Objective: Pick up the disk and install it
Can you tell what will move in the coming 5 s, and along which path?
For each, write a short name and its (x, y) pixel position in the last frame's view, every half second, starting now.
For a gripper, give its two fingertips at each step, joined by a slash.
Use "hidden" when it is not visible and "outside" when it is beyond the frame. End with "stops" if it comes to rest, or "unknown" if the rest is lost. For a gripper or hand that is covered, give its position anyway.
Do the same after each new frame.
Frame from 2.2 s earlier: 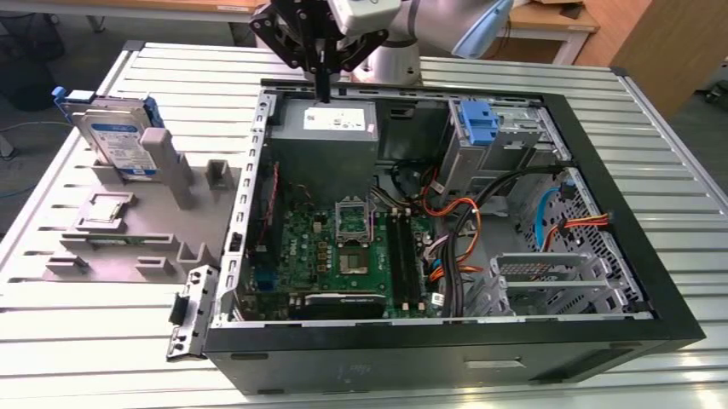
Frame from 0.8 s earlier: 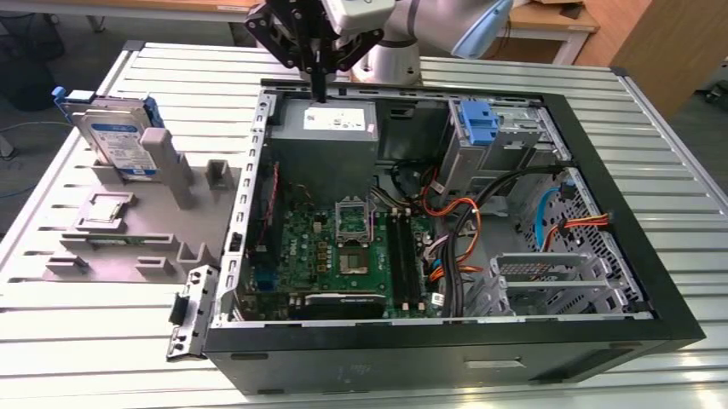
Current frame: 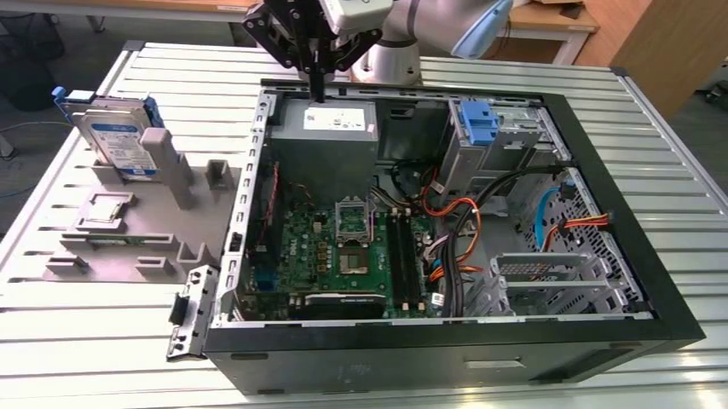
gripper: (318, 103)/(318, 103) (316, 103)/(316, 103) (314, 103)/(313, 103) (311, 103)/(311, 103) (310, 103)/(310, 103) (309, 103)/(309, 103) (308, 103)/(308, 103) (297, 103)/(297, 103) stops

